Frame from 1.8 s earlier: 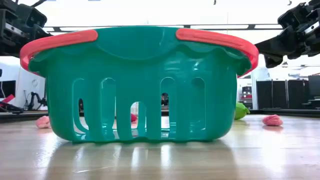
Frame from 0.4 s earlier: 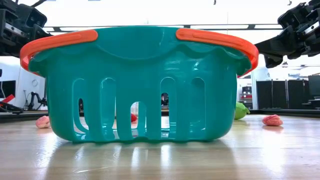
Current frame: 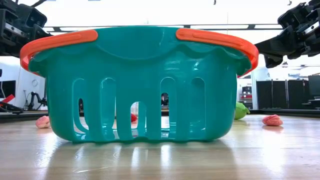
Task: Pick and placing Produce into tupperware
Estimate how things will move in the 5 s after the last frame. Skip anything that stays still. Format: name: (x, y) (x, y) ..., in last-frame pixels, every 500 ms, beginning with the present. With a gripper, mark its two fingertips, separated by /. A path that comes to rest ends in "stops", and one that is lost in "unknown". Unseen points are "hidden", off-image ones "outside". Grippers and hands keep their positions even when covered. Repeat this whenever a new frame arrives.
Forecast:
robot's left gripper: (72, 45)/(72, 45) (72, 45)/(72, 45) (73, 45)/(73, 45) (72, 45)/(72, 45) (73, 45)/(73, 45) (72, 45)/(72, 45) (73, 44)/(73, 44) (75, 29)/(75, 29) (75, 11)/(75, 11) (88, 23)/(84, 17) (89, 25)/(85, 18)
robot's right gripper: (252, 48)/(252, 48) (252, 48)/(252, 48) (252, 48)/(252, 48) (252, 48)/(252, 48) (252, 49)/(252, 49) (252, 48)/(252, 48) (251, 38)/(251, 38) (255, 13)/(246, 29) outside/(233, 0) (222, 12)/(223, 26) (217, 28)/(224, 40)

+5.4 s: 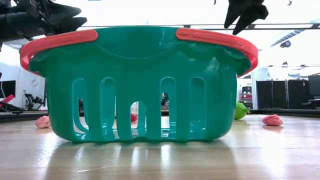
robot's right gripper: (225, 29)/(232, 35) (224, 46)/(235, 49) (225, 66)/(237, 67) (222, 89)/(234, 88) (227, 103)/(240, 102) (224, 108)/(237, 108) (223, 112)/(237, 112) (224, 113)/(237, 114) (228, 117)/(239, 117) stops

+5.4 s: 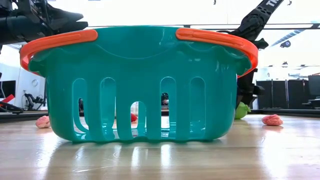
green bumpy toy fruit: (238, 111) (238, 109) (233, 91) (229, 69) (227, 47) (225, 30) (223, 15) (221, 0) (213, 3) (204, 3) (195, 5)
robot's right gripper: (228, 119)/(236, 118) (228, 117)/(236, 117) (221, 99)/(229, 102) (213, 64)/(220, 71) (210, 41)/(214, 50) (210, 23)/(210, 35) outside/(210, 16) outside/(204, 6) outside/(195, 13) outside/(184, 11) outside/(176, 15)

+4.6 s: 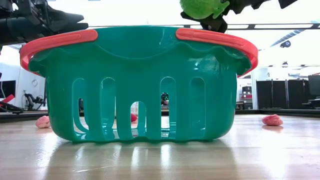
green bumpy toy fruit: (202, 3) (194, 5) (169, 0) (164, 8) (170, 28) hidden hidden hidden hidden (182, 72) (182, 84)
robot's right gripper: outside/(182, 13) outside/(176, 16) outside/(152, 4) (150, 8)/(155, 25) (155, 39)/(161, 51) (158, 64)/(164, 73) (163, 61)/(168, 71) (158, 58)/(164, 69) (152, 73)/(159, 82) (157, 79)/(163, 86) (158, 79)/(163, 85)

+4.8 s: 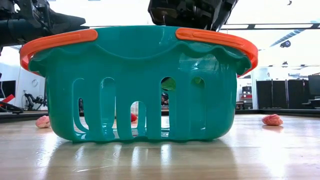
green bumpy toy fruit: (182, 73) (182, 100) (182, 113) (182, 115) stops
robot's left gripper: (90, 29)/(86, 23) (90, 29)/(86, 23) (90, 29)/(86, 23) (90, 30)/(87, 24) (90, 31)/(87, 25) (92, 35)/(88, 29) (92, 37)/(89, 31) stops
robot's right gripper: (158, 79)/(163, 85) (158, 79)/(162, 86) (154, 52)/(159, 63) (172, 14)/(174, 30) (203, 32)/(201, 42) (224, 30)/(219, 38) (260, 45)/(255, 53) (280, 74)/(275, 81) (283, 98)/(277, 101) (276, 120)/(268, 116) (275, 128)/(268, 123)

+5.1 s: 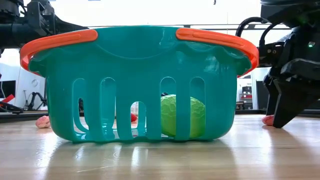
small pink wrinkled produce: (272, 120) (272, 120) (272, 120) (272, 120) (269, 114) (263, 103) (250, 62) (236, 8) (220, 12) (193, 22) hidden
robot's right gripper: (273, 128)/(267, 122) (272, 127)/(266, 122) (273, 128)/(268, 123) (275, 128)/(271, 125) (274, 127)/(272, 126) (274, 125)/(272, 124) (244, 62)/(242, 65) outside/(231, 4) (225, 13)/(222, 18) (191, 25)/(190, 29) (177, 48)/(177, 50)

